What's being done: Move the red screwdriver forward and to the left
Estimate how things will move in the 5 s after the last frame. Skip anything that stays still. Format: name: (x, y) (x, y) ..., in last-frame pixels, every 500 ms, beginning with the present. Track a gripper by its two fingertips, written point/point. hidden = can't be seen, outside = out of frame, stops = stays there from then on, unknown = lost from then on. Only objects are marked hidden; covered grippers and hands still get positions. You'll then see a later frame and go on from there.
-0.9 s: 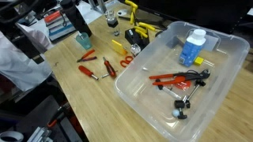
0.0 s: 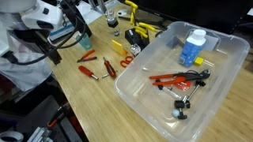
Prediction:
red screwdriver: (88, 72) (88, 72) (88, 72) (88, 72) (88, 72) (88, 72) (88, 72) (90, 70) (90, 69) (85, 66) (87, 59)
gripper: (57, 62)/(43, 49) (58, 62)/(43, 48) (63, 68)/(55, 52) (69, 71)/(65, 54) (71, 73)/(70, 56) (82, 78)/(87, 63) (80, 76)/(90, 64) (84, 71)/(91, 65) (86, 68)/(90, 65) (80, 68)/(83, 65) (81, 61)/(84, 57)

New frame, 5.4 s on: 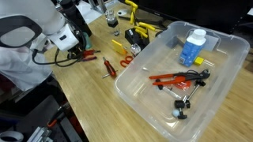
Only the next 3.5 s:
red screwdriver: (88, 53) (93, 43) (98, 39) (101, 38) (103, 39) (106, 41) stops
gripper: (84, 57)/(85, 52) (90, 49)/(89, 45) (97, 42)/(94, 38) (100, 45)/(97, 41) (103, 49)/(101, 45) (104, 50)/(97, 42) (102, 52)/(93, 41) (97, 51)/(88, 39)

